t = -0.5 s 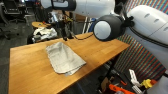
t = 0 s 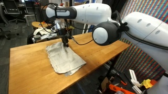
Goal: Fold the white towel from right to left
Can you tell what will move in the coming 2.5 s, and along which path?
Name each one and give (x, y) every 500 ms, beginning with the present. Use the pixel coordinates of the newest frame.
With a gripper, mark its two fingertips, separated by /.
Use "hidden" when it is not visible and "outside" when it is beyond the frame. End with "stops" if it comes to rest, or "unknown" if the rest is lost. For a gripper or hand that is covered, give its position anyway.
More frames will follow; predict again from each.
gripper: (66, 46)/(68, 47) (63, 46)/(65, 48) (63, 47)/(65, 49) (66, 47)/(68, 49) (68, 45)/(71, 46) (67, 38)/(69, 40)

